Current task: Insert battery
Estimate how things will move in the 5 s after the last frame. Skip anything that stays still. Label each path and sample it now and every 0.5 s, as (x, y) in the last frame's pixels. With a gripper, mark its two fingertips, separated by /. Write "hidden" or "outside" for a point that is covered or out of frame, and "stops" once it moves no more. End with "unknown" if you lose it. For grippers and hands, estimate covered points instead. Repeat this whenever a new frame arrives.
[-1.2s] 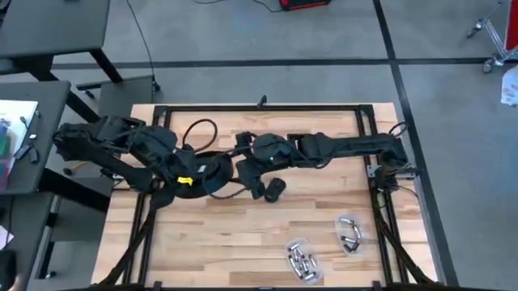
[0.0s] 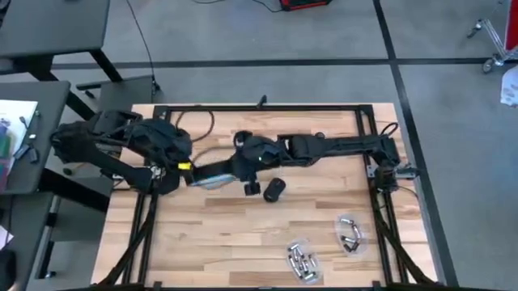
round black-rimmed wall clock: (210, 174) (205, 177) (200, 181) stops
left gripper: (192, 162)/(190, 172) (187, 155)/(186, 164) (182, 149)/(181, 157) (180, 147)/(180, 155) (180, 147)/(180, 155) (180, 147)/(180, 155) (182, 147)/(181, 155) (184, 146)/(184, 154) (187, 147)/(186, 153) (190, 151)/(188, 157) (193, 155)/(190, 161)
right gripper: (220, 168)/(223, 176) (214, 171)/(217, 177) (208, 175)/(212, 178) (208, 175)/(211, 177) (209, 174)/(212, 176) (211, 167)/(216, 175) (218, 155)/(225, 162) (253, 140)/(260, 142) (301, 142)/(304, 145) (318, 159)/(320, 161) (335, 175)/(336, 177)

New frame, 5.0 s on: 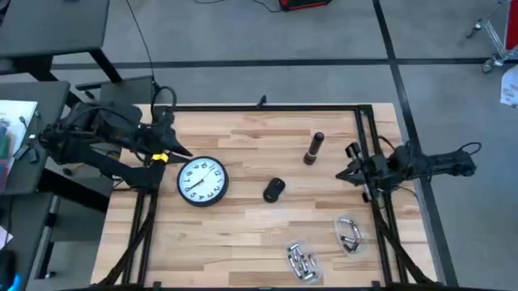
left gripper: (193, 155)/(190, 161) (193, 154)/(191, 160) (192, 153)/(191, 159) (189, 152)/(187, 158) (194, 163)/(193, 168) (195, 176)/(194, 181) (200, 177)/(199, 182) (206, 179)/(205, 185) stops
right gripper: (335, 175)/(336, 177) (325, 173)/(325, 175) stops

